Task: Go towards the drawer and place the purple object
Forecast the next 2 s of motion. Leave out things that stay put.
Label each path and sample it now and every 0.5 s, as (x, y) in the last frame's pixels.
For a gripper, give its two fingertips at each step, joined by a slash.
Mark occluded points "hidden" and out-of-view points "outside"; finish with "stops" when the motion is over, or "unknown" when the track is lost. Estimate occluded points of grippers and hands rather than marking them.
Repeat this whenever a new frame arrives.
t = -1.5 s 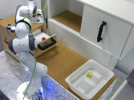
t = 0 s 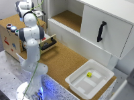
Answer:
gripper: (33, 22)/(27, 24) (31, 23)/(28, 24) (33, 23)/(30, 23) (35, 25)/(33, 25) (38, 29)/(35, 29)

